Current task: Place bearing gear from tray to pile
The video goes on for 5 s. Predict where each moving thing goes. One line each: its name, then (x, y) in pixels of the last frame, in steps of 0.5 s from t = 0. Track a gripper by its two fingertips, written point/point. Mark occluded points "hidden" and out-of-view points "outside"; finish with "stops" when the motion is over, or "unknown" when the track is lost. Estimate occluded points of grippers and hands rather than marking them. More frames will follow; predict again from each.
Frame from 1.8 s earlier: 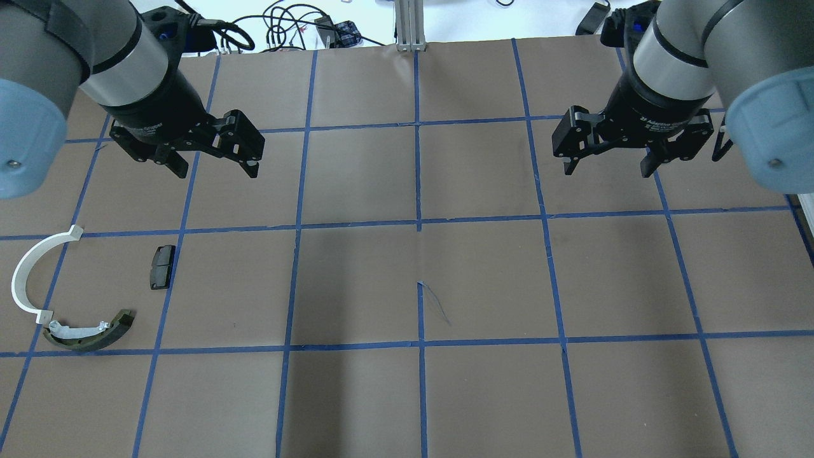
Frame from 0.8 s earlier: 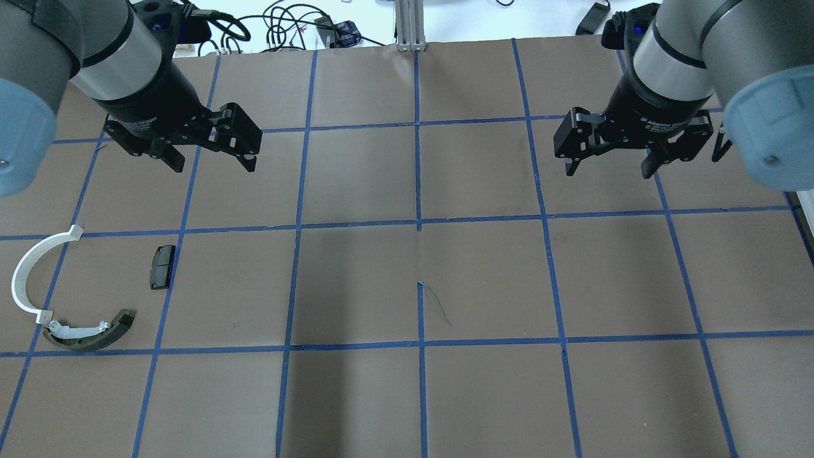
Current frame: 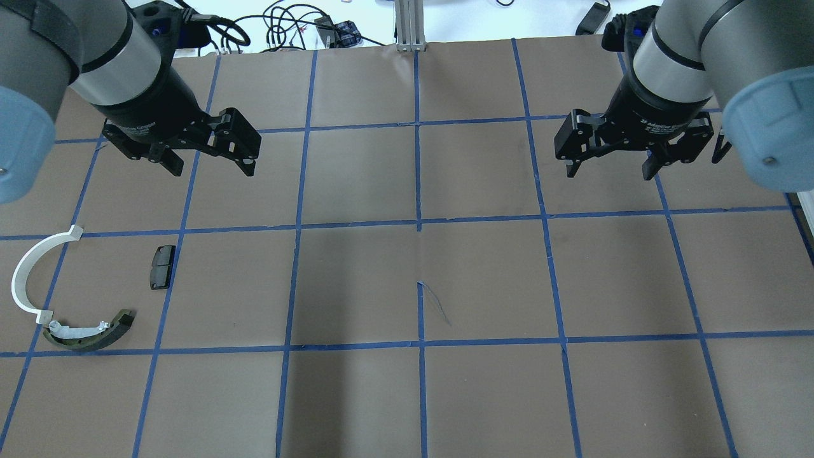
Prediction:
robot's right gripper: (571, 171)/(642, 174) (591, 163)/(660, 169) (670, 150)/(739, 163) (738, 151)/(805, 159) (789, 156)/outside outside outside outside outside outside outside

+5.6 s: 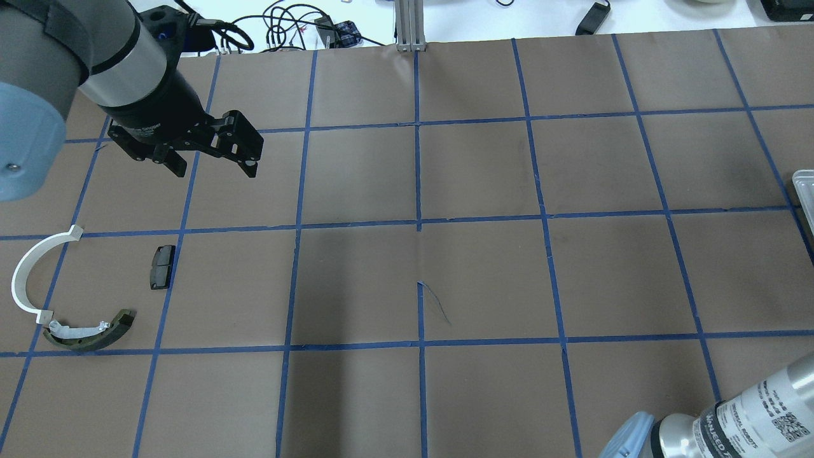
small black bearing gear: hidden hidden (722, 148) (608, 156) (489, 180) (425, 215) (402, 244) (394, 257) stops
robot's left gripper: (188, 171)/(252, 171) (188, 171)/(252, 171) (188, 171)/(252, 171) (188, 171)/(252, 171) (188, 171)/(252, 171) (188, 172)/(252, 172) (188, 172)/(252, 172) (189, 173)/(254, 173) (227, 189)/(283, 185) (308, 216)/(357, 210) (356, 237)/(401, 233)
robot's right gripper: outside outside (737, 151)/(750, 153) (608, 151)/(621, 154) (479, 176)/(491, 179) (411, 217)/(422, 220) (399, 244)/(411, 247) (381, 243)/(415, 250) (426, 183)/(474, 190) (556, 143)/(602, 134) (677, 152)/(706, 124)

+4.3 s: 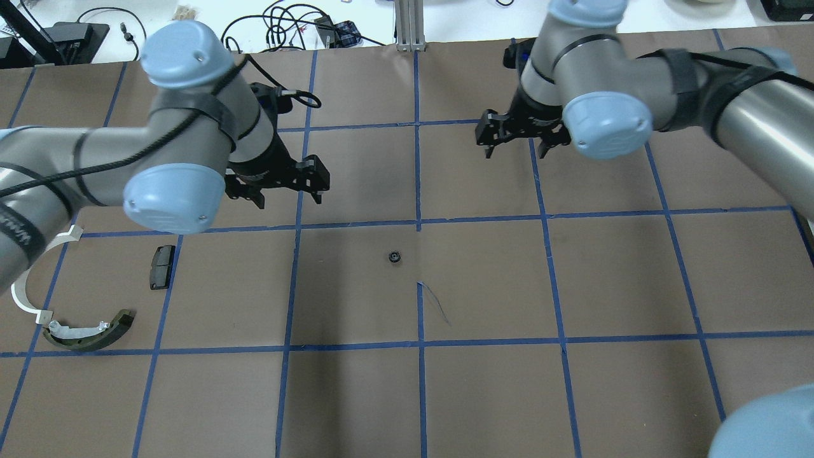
small black bearing gear: (394, 257) (394, 257) (394, 257) (394, 257) (370, 241) (308, 224) (203, 228) (126, 243) (128, 258) stops
robot's left gripper: (266, 203)/(317, 198) (340, 226)/(386, 221) (362, 246)/(406, 243) (379, 257)/(408, 256) (385, 248)/(397, 247) (302, 222)/(314, 220) (185, 224)/(197, 223) (120, 241)/(131, 241) (103, 242)/(132, 242) (112, 203)/(162, 199) (160, 148)/(218, 146)
robot's right gripper: (490, 154)/(539, 154) (626, 144)/(665, 125) (729, 163)/(748, 129) (809, 194)/(812, 153) outside outside outside outside outside outside outside

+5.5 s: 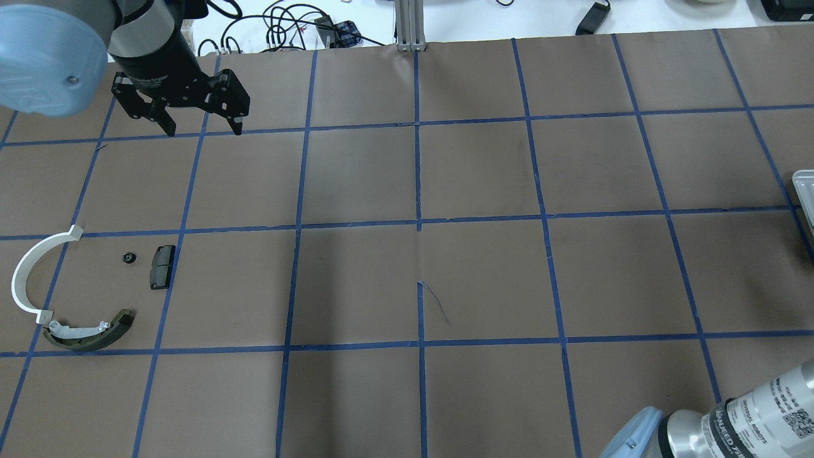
small black bearing gear: hidden hidden hidden hidden (700, 189) (575, 175) (480, 195) (417, 231) (385, 259) (389, 253) (390, 252)
robot's left gripper: (175, 132)/(236, 130) (181, 133)/(242, 131) (190, 137)/(250, 133) (190, 137)/(250, 133) (190, 137)/(250, 133) (189, 137)/(249, 133) (184, 134)/(245, 130) (184, 134)/(244, 130) (186, 136)/(246, 132) (193, 139)/(252, 135) (247, 162)/(303, 156)
robot's right gripper: outside outside outside outside (705, 187)/(706, 178) (576, 175)/(580, 169) (472, 196)/(479, 190) (416, 235)/(425, 230) (387, 261)/(396, 255) (375, 248)/(399, 234) (427, 210)/(468, 194)

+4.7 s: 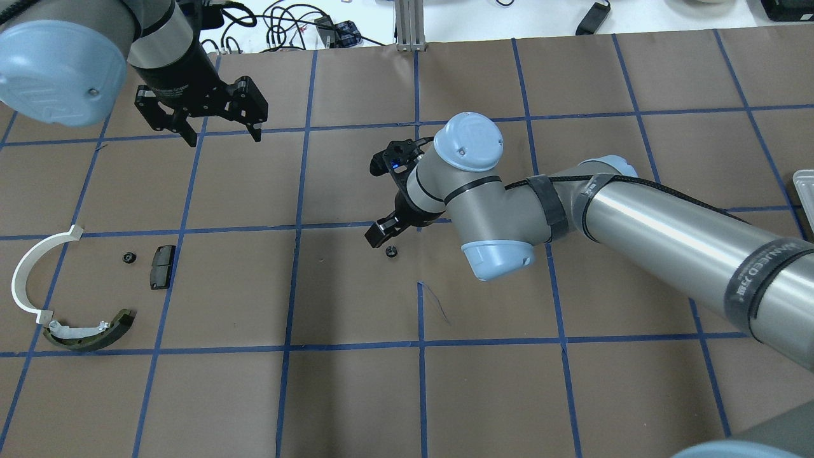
small black bearing gear: (390, 252) (390, 252) (390, 252) (390, 252) (390, 252) (386, 245) (311, 215) (178, 212) (96, 238) (101, 251) (113, 255)
robot's left gripper: (199, 142)/(258, 137) (280, 174)/(333, 167) (341, 213)/(388, 209) (359, 241)/(402, 237) (369, 250)/(409, 247) (382, 245)/(394, 244) (312, 214)/(324, 214) (170, 211)/(183, 211) (90, 237)/(101, 238) (96, 251)/(107, 251) (103, 246)/(115, 246)
robot's right gripper: (378, 241)/(412, 222) (467, 192)/(510, 181) (543, 150)/(598, 149) (563, 124)/(626, 125) (567, 121)/(630, 121) (580, 119)/(648, 117) (590, 117)/(662, 117) (584, 140)/(656, 141) (584, 151)/(655, 152) (580, 169)/(651, 171) (560, 181)/(632, 182)

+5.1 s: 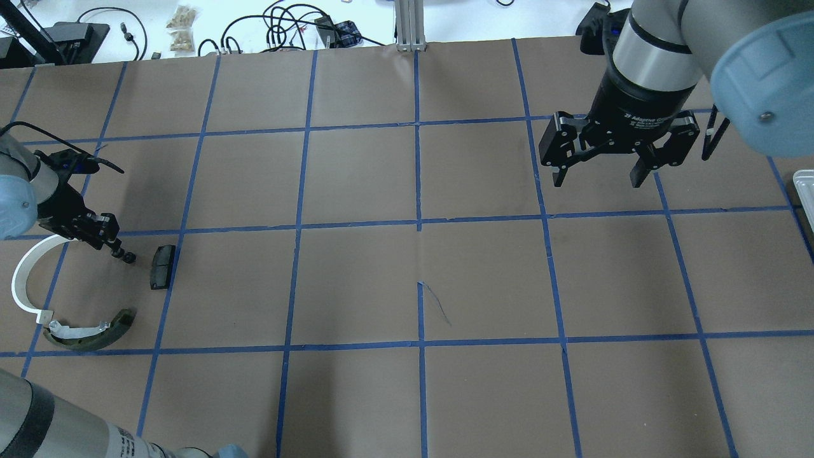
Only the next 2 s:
robot's left gripper: (102, 245)/(116, 245) (76, 216)/(119, 218) (117, 175)/(174, 173) (165, 169)/(228, 165) (189, 161)/(251, 156)

